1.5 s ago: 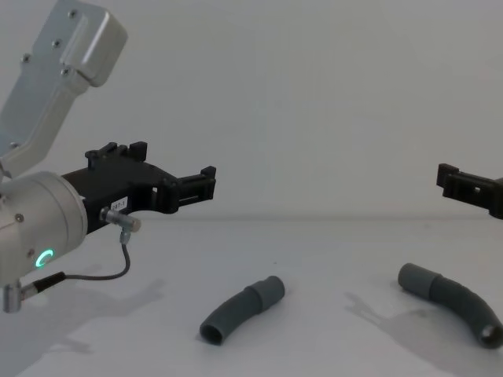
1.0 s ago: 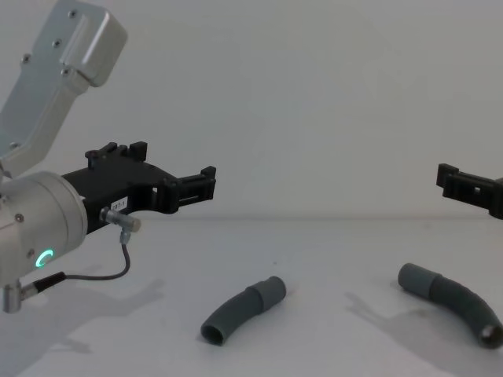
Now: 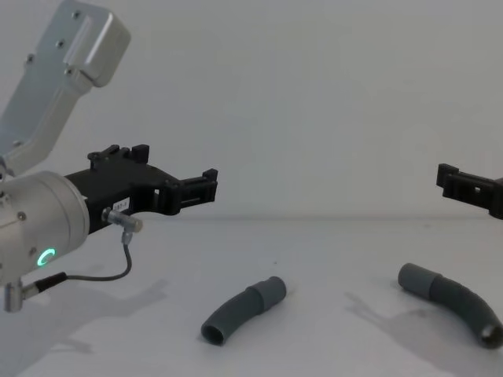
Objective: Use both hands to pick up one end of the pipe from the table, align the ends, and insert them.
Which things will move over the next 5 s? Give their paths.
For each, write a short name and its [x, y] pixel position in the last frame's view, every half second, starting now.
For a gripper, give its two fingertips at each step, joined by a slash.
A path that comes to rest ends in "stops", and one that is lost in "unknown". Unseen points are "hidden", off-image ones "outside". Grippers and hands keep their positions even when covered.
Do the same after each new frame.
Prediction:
gray hose with white connector: [245, 306] [245, 306] [245, 306] [245, 306] [245, 306] [245, 306] [245, 306] [245, 306] [244, 305] [243, 303] [236, 295]
left gripper: [212, 179]/[142, 152] [233, 201]/[167, 177] [253, 222]/[193, 202] [261, 249]/[205, 227] [259, 270]/[207, 245] [262, 282]/[214, 257] [266, 289]/[222, 265] [270, 296]/[228, 273] [272, 302]/[234, 279] [269, 302]/[241, 285] [260, 297]/[249, 288]

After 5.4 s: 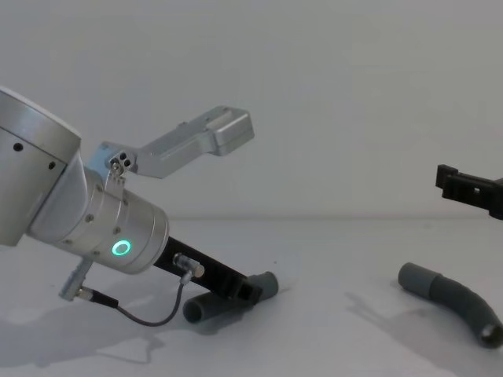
right gripper: [440, 177]/[501, 167] [437, 206]/[501, 191] [434, 233]/[495, 213] [431, 256]/[484, 232] [424, 269]/[475, 243] [419, 282]/[467, 258] [419, 294]/[467, 269] [418, 303]/[466, 278] [421, 305]/[462, 282] [424, 306]/[458, 285] [437, 300]/[449, 289]

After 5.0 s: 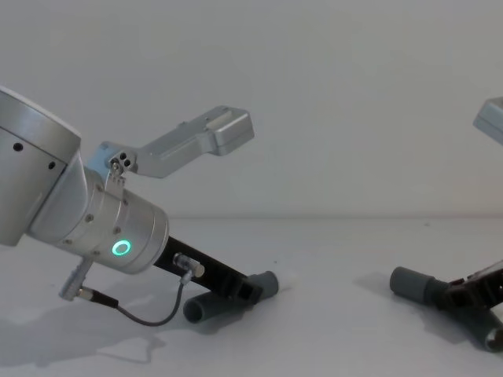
gray hose with white connector: [237, 295] [237, 295] [249, 254] [252, 218] [246, 203] [247, 203] [256, 207] [263, 210] [268, 211] [273, 210] [278, 209]
gray hose with gray socket: [454, 302] [454, 302] [449, 260] [450, 218] [455, 199] [456, 200] [452, 208] [450, 214] [450, 218] [449, 218] [445, 215]
left gripper: [259, 296]/[249, 287] [259, 296]/[249, 287] [270, 256]/[256, 243] [272, 221]/[256, 205] [264, 207]/[250, 188] [265, 209]/[252, 188] [274, 214]/[262, 191] [280, 217]/[269, 193] [285, 218]/[274, 194] [290, 217]/[279, 193] [295, 216]/[284, 192]
right gripper: [437, 300]/[449, 289] [437, 300]/[449, 289] [431, 258]/[443, 246] [431, 219]/[443, 204] [443, 204]/[450, 184] [449, 209]/[449, 185] [445, 217]/[442, 191] [442, 222]/[438, 196] [440, 225]/[436, 200] [438, 226]/[435, 201] [434, 223]/[431, 198]

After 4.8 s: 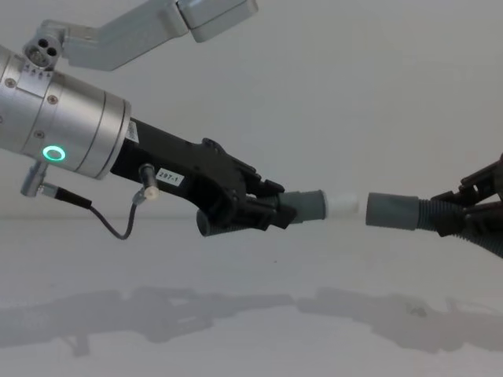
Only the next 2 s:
gray hose with white connector: [276, 210] [281, 208] [287, 207] [285, 205] [284, 203]
gray hose with gray socket: [448, 218] [442, 210] [435, 203] [432, 203] [428, 203]
left gripper: [292, 217]/[281, 192] [298, 216]/[287, 191] [303, 214]/[292, 190] [302, 212]/[291, 188] [301, 210]/[290, 185]
right gripper: [437, 227]/[434, 202] [430, 218]/[427, 193] [423, 209]/[420, 185] [417, 209]/[414, 185] [412, 210]/[408, 185]

